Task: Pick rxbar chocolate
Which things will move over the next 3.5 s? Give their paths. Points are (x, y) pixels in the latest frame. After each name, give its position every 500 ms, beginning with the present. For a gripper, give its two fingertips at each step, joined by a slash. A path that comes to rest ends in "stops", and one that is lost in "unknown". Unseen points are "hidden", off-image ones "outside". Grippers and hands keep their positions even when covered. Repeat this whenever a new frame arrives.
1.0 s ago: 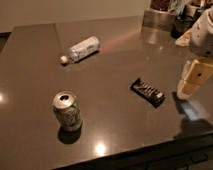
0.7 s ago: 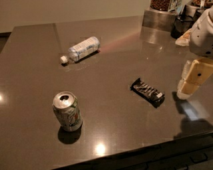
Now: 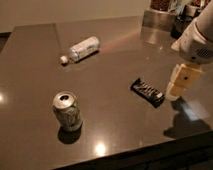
black chocolate RXBAR: (148, 93) (148, 93) (148, 93) (148, 92) (148, 91) (148, 89) (148, 86) (151, 78)
robot gripper: (169, 99)/(172, 47) (158, 102)/(164, 56) (148, 103)/(156, 67) (147, 101)/(154, 74) (145, 98)/(151, 81) (145, 95)/(149, 85) (146, 91)/(149, 83) (149, 82)/(152, 75)

